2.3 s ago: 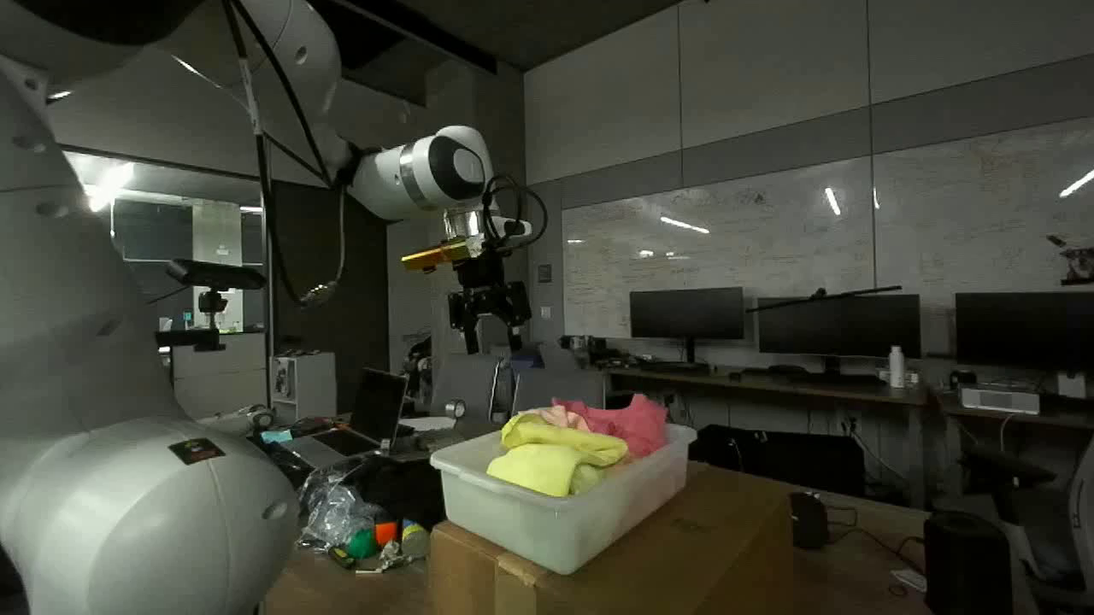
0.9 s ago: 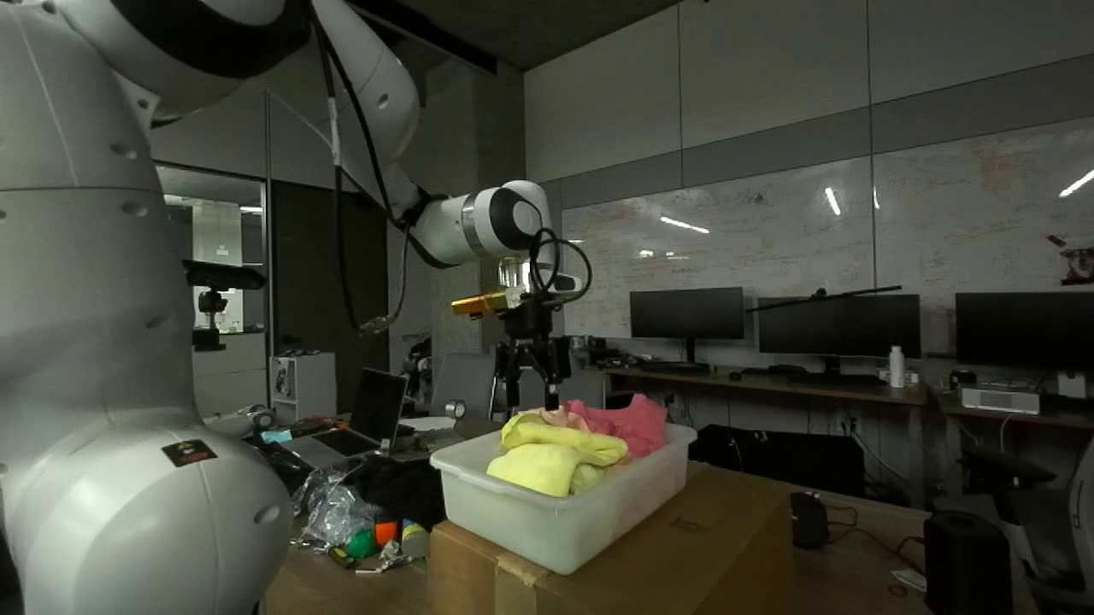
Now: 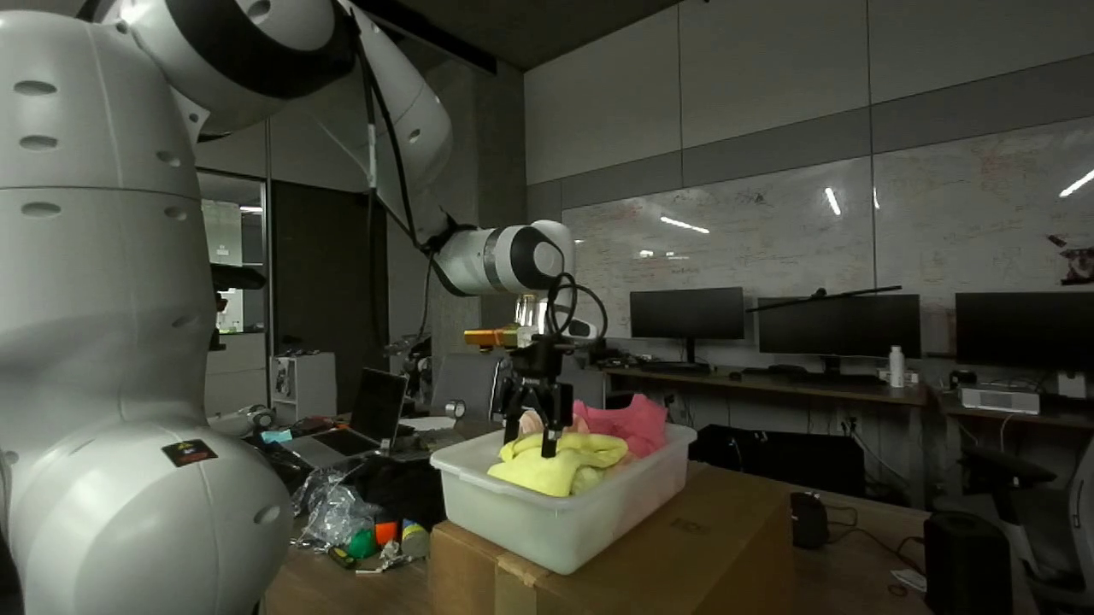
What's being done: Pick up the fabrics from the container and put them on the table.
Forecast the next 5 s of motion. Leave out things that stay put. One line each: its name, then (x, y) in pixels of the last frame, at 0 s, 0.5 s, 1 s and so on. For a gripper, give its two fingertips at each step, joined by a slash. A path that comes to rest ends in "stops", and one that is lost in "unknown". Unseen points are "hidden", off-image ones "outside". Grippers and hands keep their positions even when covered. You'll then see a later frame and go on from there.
yellow cloth: (554, 461) (558, 465) (562, 468) (565, 468) (560, 441) (557, 388) (553, 313) (525, 287) (481, 307) (437, 327) (448, 475)
pale green cloth: (568, 482) (568, 484) (569, 487) (569, 487) (567, 471) (566, 439) (561, 384) (537, 354) (487, 366) (438, 378) (407, 547)
gripper: (549, 456)/(513, 447) (560, 460)/(521, 451) (578, 474)/(536, 466) (573, 481)/(547, 476) (563, 450)/(556, 448) (561, 383)/(554, 383) (557, 291)/(551, 293) (529, 273)/(524, 275) (470, 291)/(464, 293) (439, 313)/(430, 313) (458, 320)/(426, 328)

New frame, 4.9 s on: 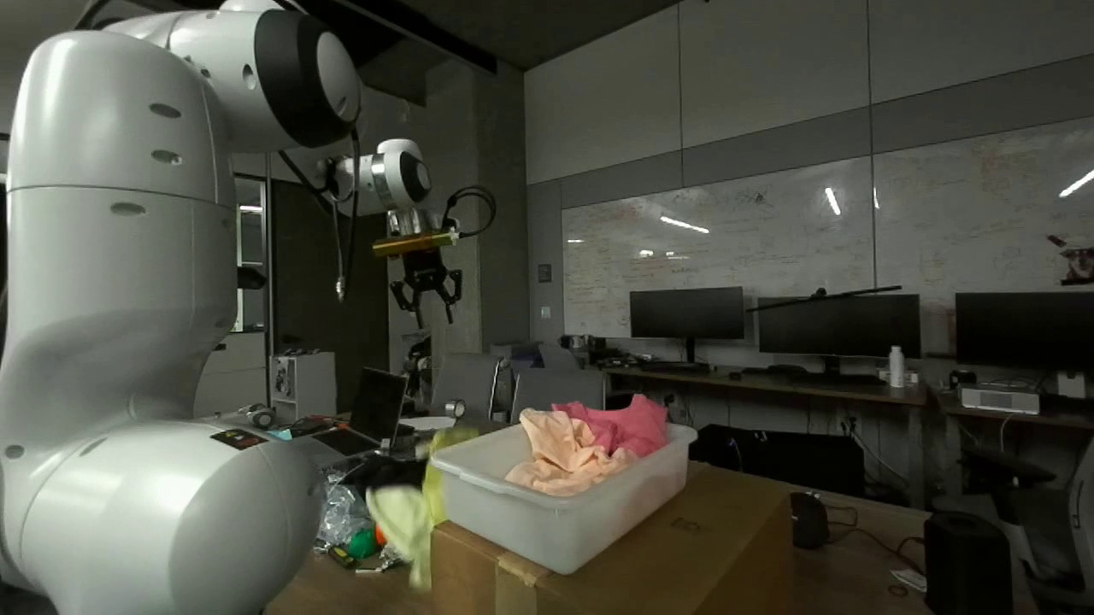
pale green cloth: (405, 528) (412, 595) stops
gripper: (451, 322)/(425, 327) (494, 315)/(453, 326) (543, 341)/(502, 351) (555, 388)/(514, 391) (574, 411)/(530, 412) (601, 425)/(552, 430) (615, 429)/(565, 438) (611, 436)/(562, 442) (612, 446)/(563, 451) (610, 464)/(561, 467) (606, 479)/(564, 480)

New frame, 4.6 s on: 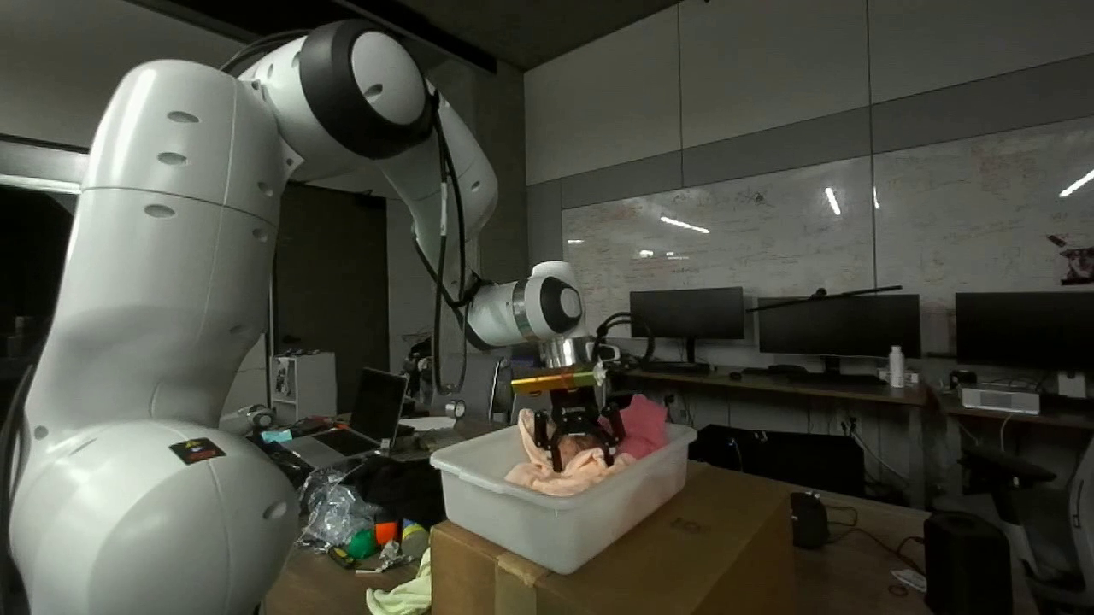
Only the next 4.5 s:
peach cloth: (566, 468) (566, 468) (566, 465) (572, 446) (568, 393) (545, 352) (501, 350) (440, 397) (391, 518) (364, 583)
pink cloth: (621, 436) (621, 437) (622, 435) (621, 416) (600, 355) (564, 307) (503, 309) (428, 359) (405, 464) (393, 519)
gripper: (610, 469)/(561, 471) (603, 481)/(567, 481) (588, 476)/(580, 476) (586, 418)/(582, 418) (574, 310)/(570, 311) (546, 252)/(542, 253) (492, 270)/(488, 271) (433, 296)/(428, 296) (420, 311)/(392, 308) (430, 315)/(388, 310)

